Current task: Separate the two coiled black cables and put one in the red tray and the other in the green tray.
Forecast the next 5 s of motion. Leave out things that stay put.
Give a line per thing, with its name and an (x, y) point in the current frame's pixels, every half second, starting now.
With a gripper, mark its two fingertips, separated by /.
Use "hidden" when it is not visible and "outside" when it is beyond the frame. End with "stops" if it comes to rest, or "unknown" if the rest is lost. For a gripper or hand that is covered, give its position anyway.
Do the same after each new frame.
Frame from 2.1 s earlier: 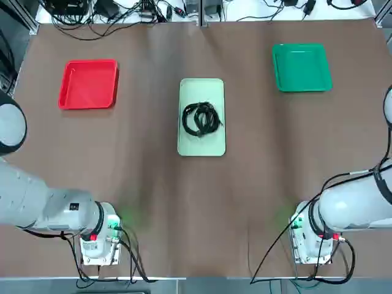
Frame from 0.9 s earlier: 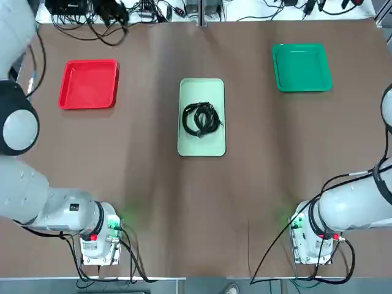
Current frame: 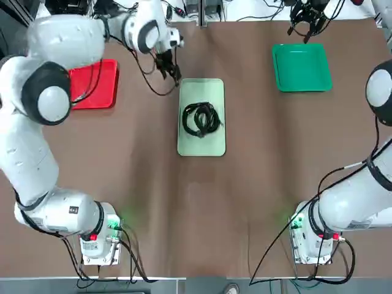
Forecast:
larger coiled black cable: (199, 119) (199, 119) (199, 119) (199, 117) (199, 111) (199, 104) (197, 98) (195, 89) (196, 69) (198, 60) (200, 60)
smaller coiled black cable: (206, 119) (206, 119) (206, 118) (205, 116) (206, 109) (205, 102) (205, 98) (202, 91) (205, 72) (207, 64) (209, 64)
left gripper: (165, 79)/(178, 85) (180, 99)/(192, 104) (183, 106)/(190, 109) (185, 111)/(189, 111) (184, 104)/(188, 104) (184, 96)/(188, 96) (184, 86)/(188, 86) (184, 72)/(187, 71) (183, 49)/(187, 48) (183, 39)/(187, 38) (185, 40)/(189, 39)
right gripper: (289, 34)/(306, 42) (275, 40)/(289, 53) (269, 53)/(282, 68) (262, 62)/(274, 79) (256, 59)/(265, 78) (251, 58)/(259, 78) (249, 59)/(256, 79) (248, 59)/(255, 79) (238, 59)/(242, 80) (233, 70)/(232, 89) (232, 59)/(227, 80)

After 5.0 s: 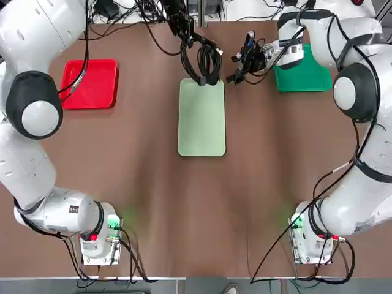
larger coiled black cable: (200, 60) (202, 59) (203, 58) (205, 57) (207, 56) (208, 55) (199, 56) (189, 57) (161, 60) (129, 63) (98, 67)
smaller coiled black cable: (209, 64) (211, 62) (213, 60) (215, 58) (217, 58) (219, 57) (247, 58) (274, 58) (285, 61) (292, 64) (299, 67)
left gripper: (185, 40)/(189, 39) (187, 40)/(191, 39) (189, 39)/(193, 38) (190, 39)/(195, 38) (192, 40)/(196, 39) (193, 40)/(197, 39) (183, 40)/(187, 39) (173, 39)/(178, 38) (146, 43)/(150, 41) (115, 48)/(118, 46) (83, 52)/(87, 50)
right gripper: (232, 59)/(227, 80) (230, 60)/(225, 81) (227, 62)/(223, 82) (225, 64)/(222, 81) (224, 66)/(222, 77) (223, 69)/(222, 74) (254, 63)/(254, 68) (284, 58)/(286, 61) (295, 58)/(298, 61) (302, 59)/(304, 63) (308, 61)/(310, 65)

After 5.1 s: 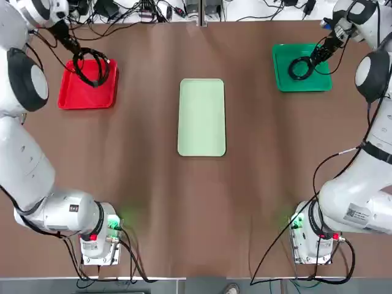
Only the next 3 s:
larger coiled black cable: (91, 67) (88, 81) (87, 83) (87, 87) stops
left gripper: (77, 53)/(80, 51) (72, 67)/(75, 65) (69, 66)/(74, 65) (58, 50)/(72, 55) outside outside outside
right gripper: (309, 61)/(312, 65) (312, 45)/(323, 46) (324, 24)/(337, 22) outside outside outside outside

